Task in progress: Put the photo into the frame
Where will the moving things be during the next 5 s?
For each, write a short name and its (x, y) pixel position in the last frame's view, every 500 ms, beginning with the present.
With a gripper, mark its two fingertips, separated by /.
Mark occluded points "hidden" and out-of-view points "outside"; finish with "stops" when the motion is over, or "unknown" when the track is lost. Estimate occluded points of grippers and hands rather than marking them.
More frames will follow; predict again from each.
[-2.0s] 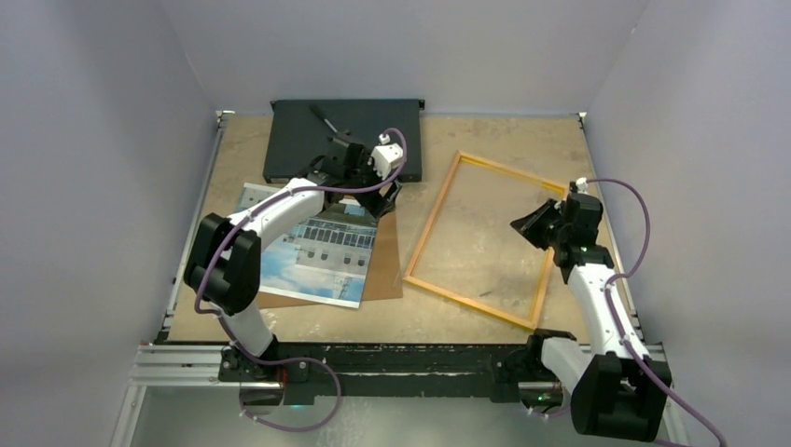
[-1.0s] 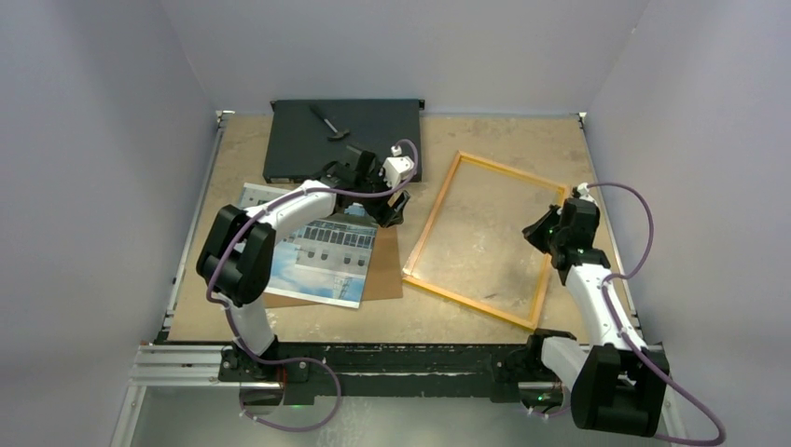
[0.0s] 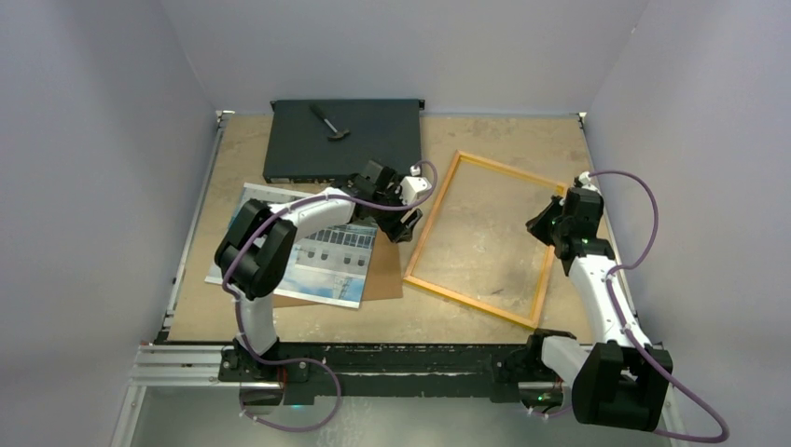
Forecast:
robot's left gripper: (399, 220)/(411, 237) (402, 222)/(412, 238) (406, 229)/(414, 243) stops
robot's right gripper: (530, 223)/(530, 223) (532, 215)/(532, 215) (529, 214)/(529, 214) (523, 224)/(523, 224) (513, 212)/(513, 212) stops

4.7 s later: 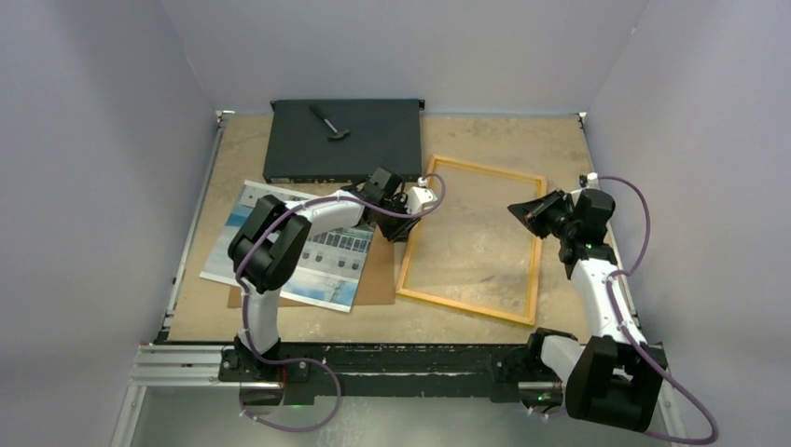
robot's right gripper: (509, 207)/(509, 207) (508, 204)/(508, 204) (504, 201)/(504, 202) (503, 201)/(503, 201) (504, 204)/(504, 205) (503, 205)/(511, 214) (507, 209)/(524, 225) (506, 213)/(526, 230) (503, 213)/(526, 230) (506, 207)/(533, 225) (506, 209)/(534, 228)

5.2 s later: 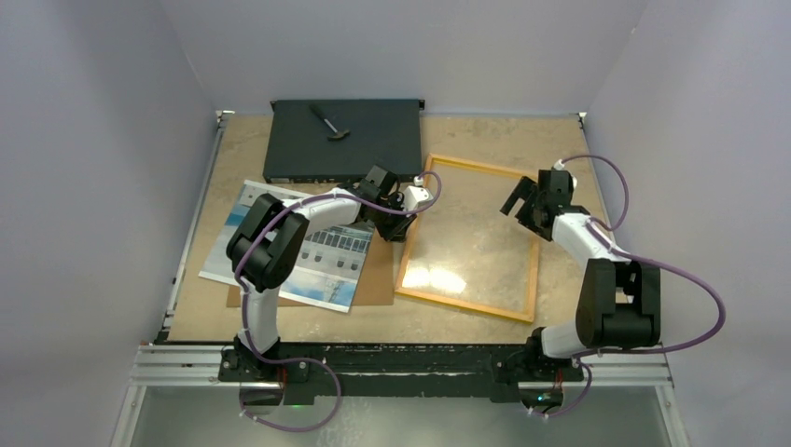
robot's left gripper: (402, 236)/(404, 239) (402, 236)/(404, 239) (401, 236)/(403, 239) (400, 239)/(402, 242) (407, 241)/(408, 245) (386, 210)/(394, 221) (222, 158)/(252, 172) (201, 226)/(220, 228) (200, 226)/(215, 228) (213, 228)/(226, 230) (219, 229)/(230, 232)
robot's right gripper: (505, 210)/(534, 228) (501, 212)/(531, 227) (501, 211)/(531, 227) (533, 204)/(560, 226) (519, 209)/(543, 231) (518, 177)/(543, 199) (376, 212)/(409, 216) (357, 237)/(388, 239) (351, 234)/(381, 237) (347, 233)/(376, 239) (350, 231)/(377, 242)

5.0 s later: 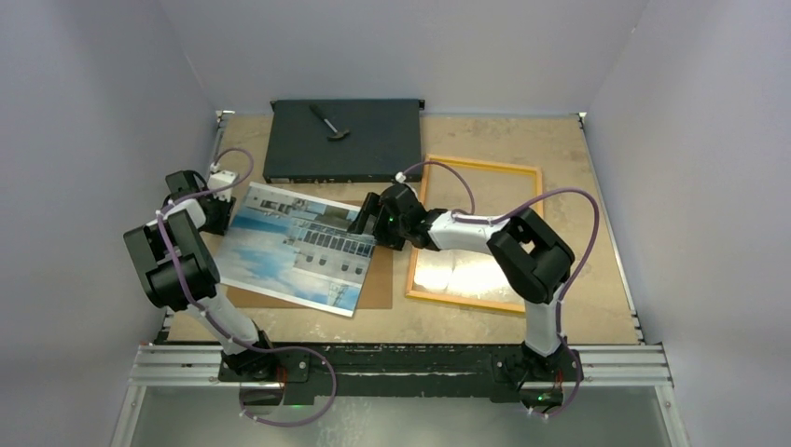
photo of a building: (299, 248) (294, 247) (289, 245) (283, 243) (274, 240) (265, 237) (258, 235) (248, 232) (240, 232) (234, 237) (240, 248)
robot's right gripper: (350, 231)/(377, 243) (345, 229)/(367, 245) (337, 231)/(355, 249) (329, 223)/(342, 239) (321, 219)/(329, 232) (302, 221)/(307, 231) (298, 211)/(297, 220) (287, 214)/(286, 222) (278, 215)/(275, 222) (253, 221)/(256, 227) (248, 221)/(253, 227)

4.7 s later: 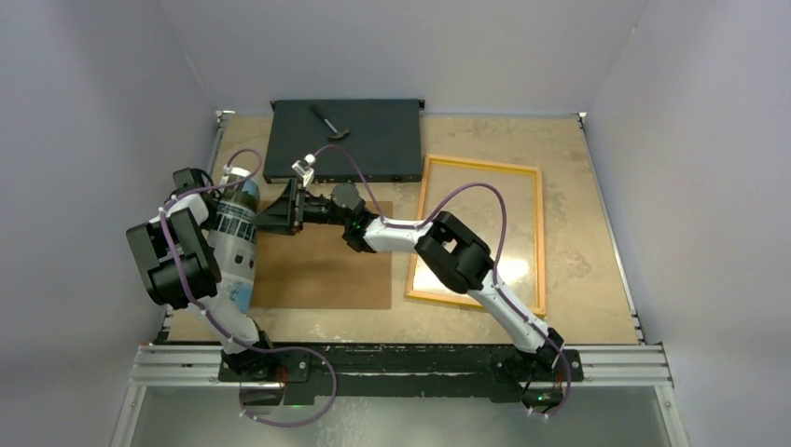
photo of a building: (232, 241) (247, 254) (270, 257) (284, 267) (297, 270) (305, 275) (311, 263) (400, 159) (433, 182) (440, 239) (454, 252)
robot's left gripper: (233, 233)/(236, 234) (234, 234)/(236, 235) (236, 236)/(238, 236) (240, 242)/(242, 242) (242, 244)/(244, 245) (242, 244)/(244, 245) (242, 246)/(245, 246) (237, 214)/(239, 214) stops
robot's right gripper: (252, 221)/(258, 228) (250, 226)/(253, 232) (289, 226)/(294, 230) (315, 235)/(321, 237) (337, 234)/(355, 238) (349, 241)/(366, 245) (370, 237)/(370, 237) (442, 107)/(442, 107) (412, 196)/(412, 196) (386, 257)/(386, 257) (407, 278)/(407, 278)

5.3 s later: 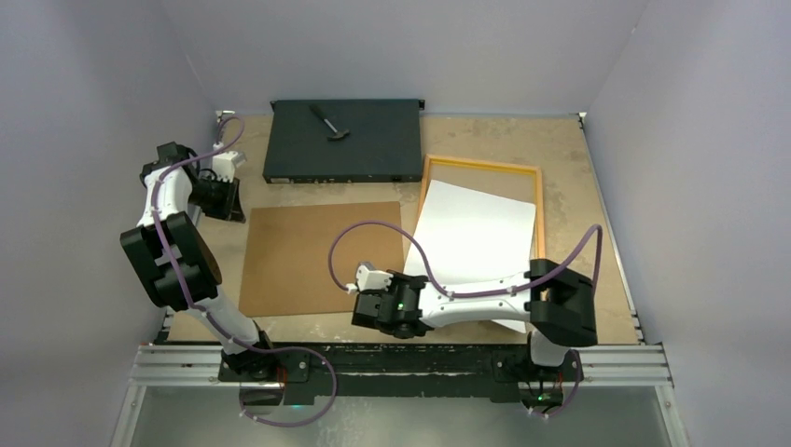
photo of a building: (470, 252) (473, 245) (476, 239) (479, 232) stops
robot's left gripper: (242, 219)/(245, 219) (244, 220)/(246, 221) (244, 221)/(247, 221) (245, 221)/(247, 221) (245, 220)/(248, 221) (245, 221)/(248, 221) (246, 222)/(248, 222) (245, 221)/(249, 222) (231, 227)/(240, 229) (223, 265)/(229, 266) (230, 259)/(237, 261)
robot's right gripper: (425, 274)/(425, 274) (428, 264)/(428, 264) (437, 248)/(437, 248) (440, 249)/(440, 249) (441, 253)/(444, 241) (438, 264)/(450, 232) (434, 277)/(447, 242) (416, 236)/(448, 210) (387, 225)/(417, 219) (369, 234)/(400, 233) (376, 240)/(408, 241)

